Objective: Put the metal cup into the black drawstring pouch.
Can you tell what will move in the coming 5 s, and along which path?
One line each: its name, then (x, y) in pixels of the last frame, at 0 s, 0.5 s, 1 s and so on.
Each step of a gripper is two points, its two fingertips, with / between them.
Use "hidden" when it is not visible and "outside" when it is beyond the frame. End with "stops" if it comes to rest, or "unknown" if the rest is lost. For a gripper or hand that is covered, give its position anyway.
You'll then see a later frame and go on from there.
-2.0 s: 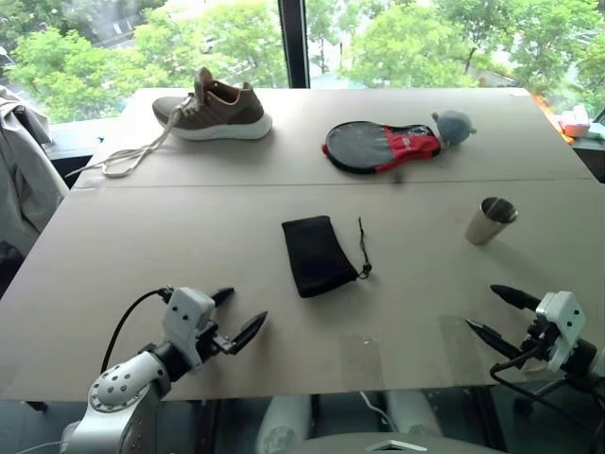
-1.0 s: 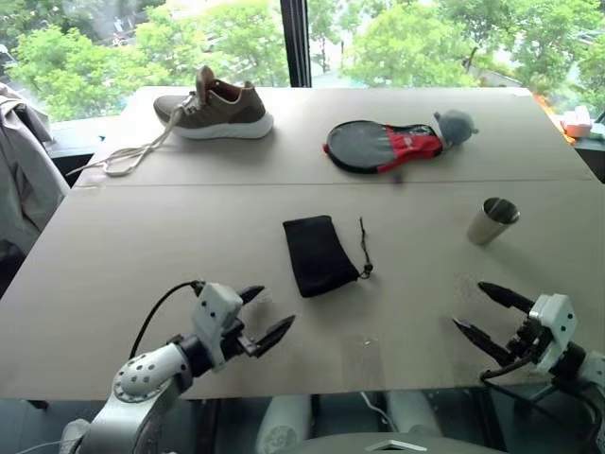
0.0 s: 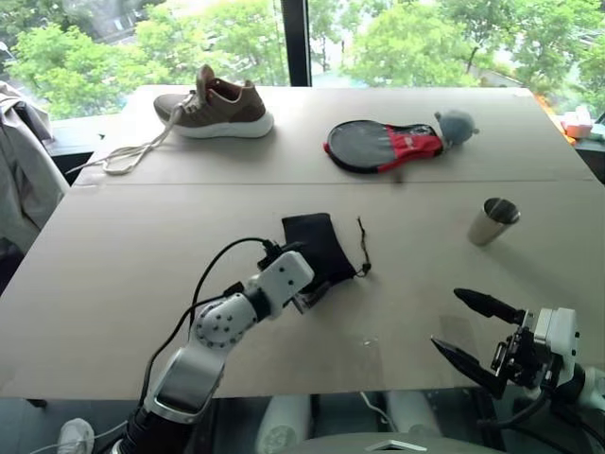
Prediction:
black drawstring pouch: (317, 253) (308, 236) (307, 227) (325, 211) (331, 202) (341, 193) (352, 184) (336, 173) (330, 182) (332, 174) (332, 175)
metal cup: (492, 221) (492, 221) (492, 221) (492, 221) (464, 209) (418, 183) (373, 157) (378, 158) (380, 178) (375, 170) (366, 173)
left gripper: (307, 243)/(332, 281) (299, 248)/(306, 259) (300, 234)/(305, 238) (313, 202)/(317, 207) (321, 189)/(325, 194) (337, 180)/(340, 185) (353, 170)/(355, 176) (358, 165)/(361, 170) (362, 170)/(365, 176) (344, 156)/(346, 161) (344, 159)/(347, 165)
right gripper: (454, 290)/(430, 338) (455, 286)/(431, 331) (473, 215)/(434, 249) (490, 208)/(473, 237) (471, 198)/(463, 214) (432, 178)/(421, 190) (393, 157)/(379, 166) (402, 151)/(387, 161) (402, 173)/(389, 176) (396, 165)/(388, 171) (388, 168)/(380, 174)

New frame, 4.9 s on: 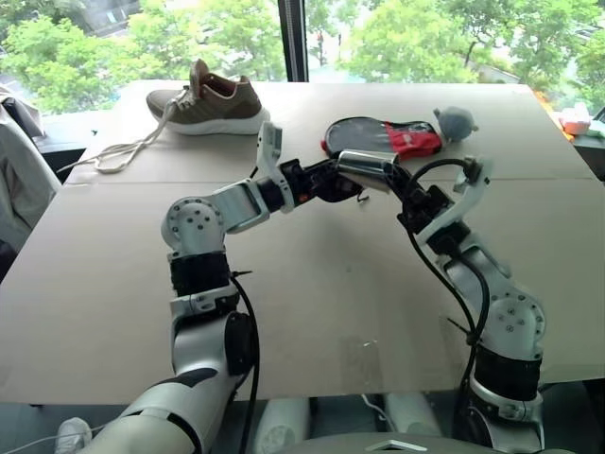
black drawstring pouch: (335, 180) (322, 157) (324, 152) (326, 146) (337, 159) (341, 158) (357, 160) (374, 198) (373, 212) (360, 215) (349, 213)
metal cup: (368, 169) (359, 185) (359, 180) (354, 173) hidden hidden hidden hidden hidden hidden hidden
left gripper: (341, 161)/(344, 166) (355, 153)/(358, 159) (359, 155)/(361, 160) (362, 154)/(365, 160) (373, 148)/(377, 153) (376, 152)/(380, 158) (382, 181)/(385, 185) (381, 176)/(384, 181) (366, 189)/(369, 194) (349, 193)/(352, 197) (338, 189)/(341, 194)
right gripper: (390, 165)/(383, 171) (377, 183)/(369, 186) (385, 176)/(376, 181) (385, 168)/(377, 173) (372, 167)/(365, 173) (354, 188)/(347, 194) (368, 190)/(360, 197) (387, 185)/(365, 200) (392, 186)/(369, 217) (405, 218)/(386, 247) (389, 208)/(370, 229)

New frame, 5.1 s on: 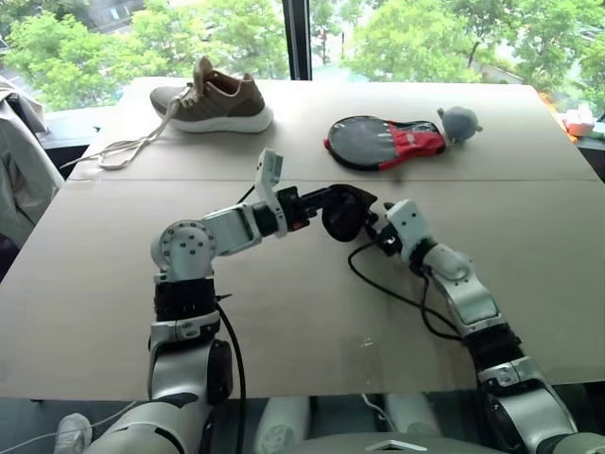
black drawstring pouch: (347, 212) (347, 212) (351, 205) (374, 194) (355, 181) (343, 188) (340, 192) (346, 201) (343, 210) (340, 224) (329, 233)
left gripper: (337, 188)/(339, 193) (337, 188)/(340, 193) (338, 188)/(341, 193) (339, 191)/(346, 196) (350, 138)/(373, 146) (357, 125)/(385, 133) (369, 126)/(376, 130) (354, 171)/(362, 177) (339, 190)/(346, 196) (313, 214)/(329, 240) (274, 224)/(287, 254)
right gripper: (385, 203)/(365, 223) (377, 211)/(372, 216) (423, 154)/(419, 159) (425, 102)/(421, 107) (395, 62)/(389, 68) (362, 61)/(355, 67) (360, 61)/(354, 68) (407, 0)/(401, 0) outside (473, 0)/(442, 0) (457, 94)/(414, 119)

